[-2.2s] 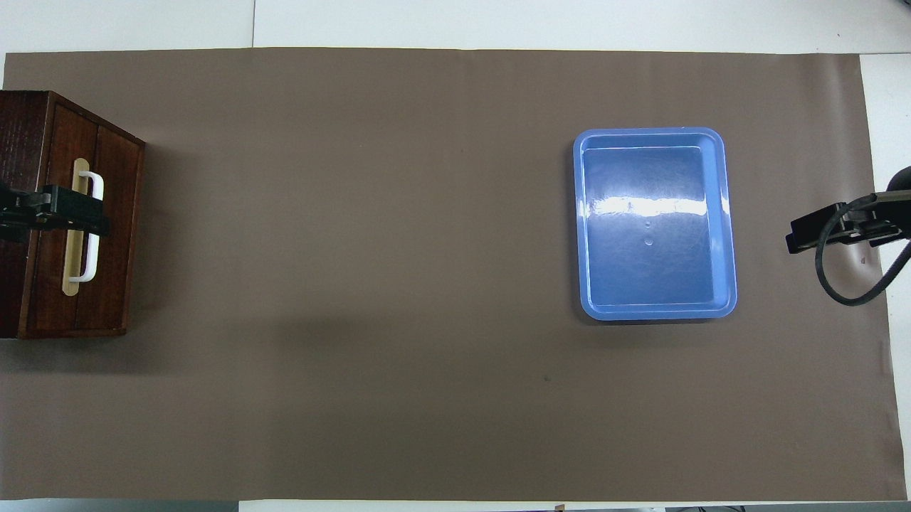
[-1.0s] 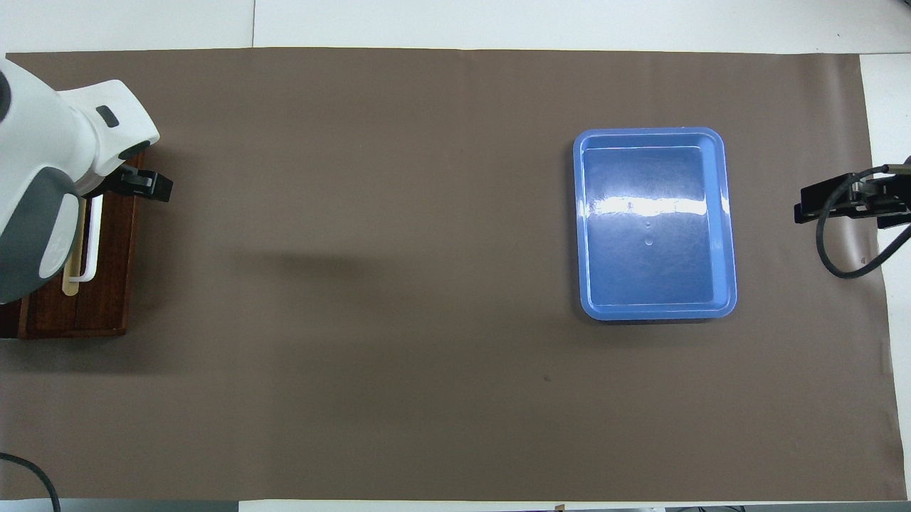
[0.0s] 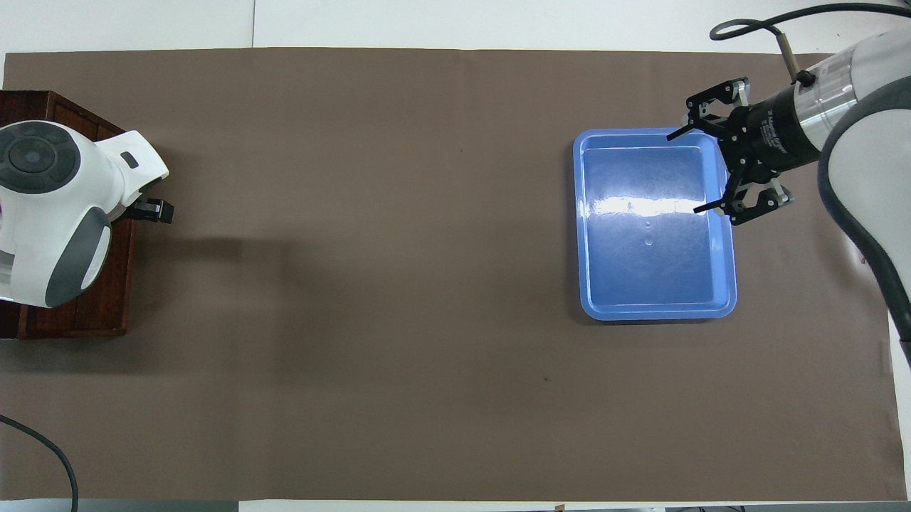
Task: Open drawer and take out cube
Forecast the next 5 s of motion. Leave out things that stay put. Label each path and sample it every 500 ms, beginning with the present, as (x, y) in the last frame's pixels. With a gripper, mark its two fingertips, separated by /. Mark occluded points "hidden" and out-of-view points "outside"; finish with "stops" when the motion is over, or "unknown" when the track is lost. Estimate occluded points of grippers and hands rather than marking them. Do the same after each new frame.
wooden drawer with white handle: (63, 222) (67, 222) (90, 219) (105, 218) stops
yellow cube: hidden hidden (97, 206) (121, 208) hidden (121, 208) (121, 208) (121, 208) (121, 208) (121, 209) (113, 208)
robot's left gripper: (151, 214)/(86, 203) (177, 209)/(113, 203) (229, 206)/(169, 203) (245, 205)/(185, 203) (242, 180)/(177, 183) (162, 139)/(96, 164) (87, 139)/(52, 194) (89, 173)/(76, 232) (118, 181)/(103, 238) (117, 186)/(104, 239) (116, 191)/(108, 224)
robot's right gripper: (695, 205)/(670, 139) (599, 213)/(582, 151) (535, 212)/(525, 152) (528, 230)/(520, 173) (519, 231)/(511, 172) (524, 220)/(518, 162) (536, 206)/(529, 146) stops

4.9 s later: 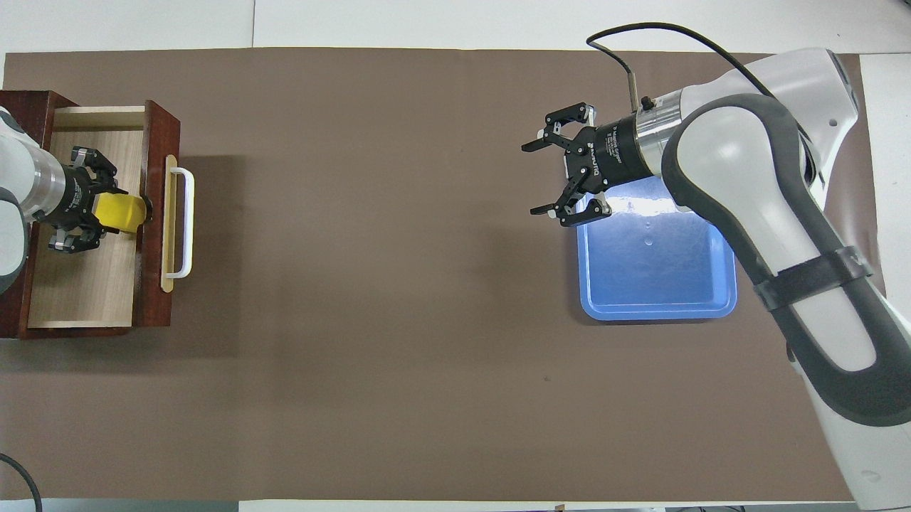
yellow cube: (120, 212) (85, 187) (176, 196) (295, 209) (350, 198) (370, 194) (390, 205) stops
robot's left gripper: (117, 194)/(110, 226) (74, 167)/(64, 203) (169, 179)/(165, 215) (284, 194)/(290, 232) (332, 181)/(343, 219) (350, 182)/(361, 219) (370, 191)/(379, 226) stops
robot's right gripper: (533, 209)/(525, 151) (535, 208)/(527, 150) (539, 208)/(530, 151) (515, 196)/(506, 138) (466, 206)/(455, 150) (447, 225)/(433, 172) (441, 218)/(426, 164) (431, 213)/(417, 160) (417, 222)/(402, 170) (407, 227)/(394, 179) (406, 219)/(396, 183)

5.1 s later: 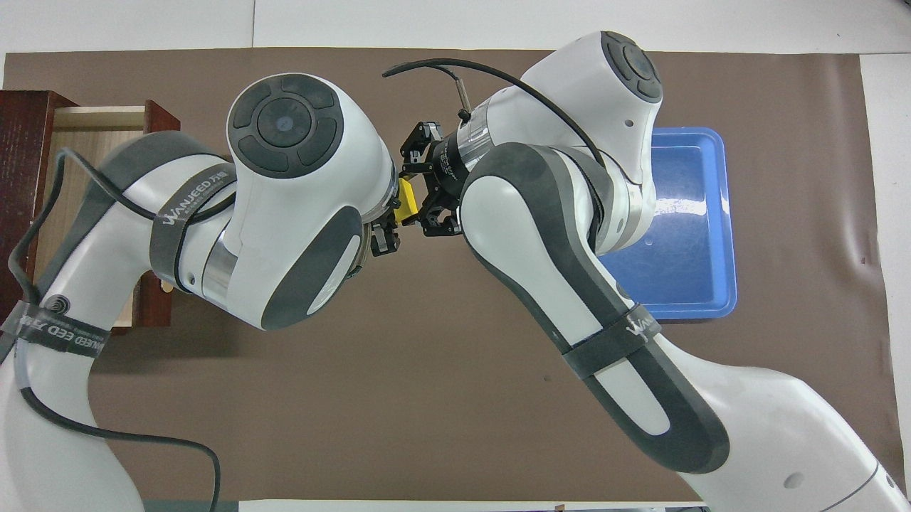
wooden drawer with white handle: (105, 218) (105, 218) (105, 218) (105, 218) (101, 218) (87, 220) (70, 222) stops
yellow cube: (397, 202) (439, 164) (537, 131) (626, 155) (653, 195) (652, 212) (652, 223) stops
robot's left gripper: (378, 189)/(387, 225) (341, 172)/(355, 234) (249, 185)/(252, 243) (192, 185)/(188, 241) (157, 177)/(150, 234) (121, 174)/(111, 232) (83, 172)/(73, 230) (67, 174)/(59, 233) (72, 174)/(56, 233) (80, 198)/(26, 246) (84, 241)/(9, 262)
robot's right gripper: (407, 219)/(396, 183) (426, 199)/(418, 162) (545, 137)/(544, 100) (637, 176)/(635, 144) (655, 215)/(653, 186) (654, 234)/(652, 206) (654, 238)/(652, 210) (657, 245)/(653, 206) (698, 236)/(680, 183) (753, 233)/(703, 183) (837, 232)/(760, 219)

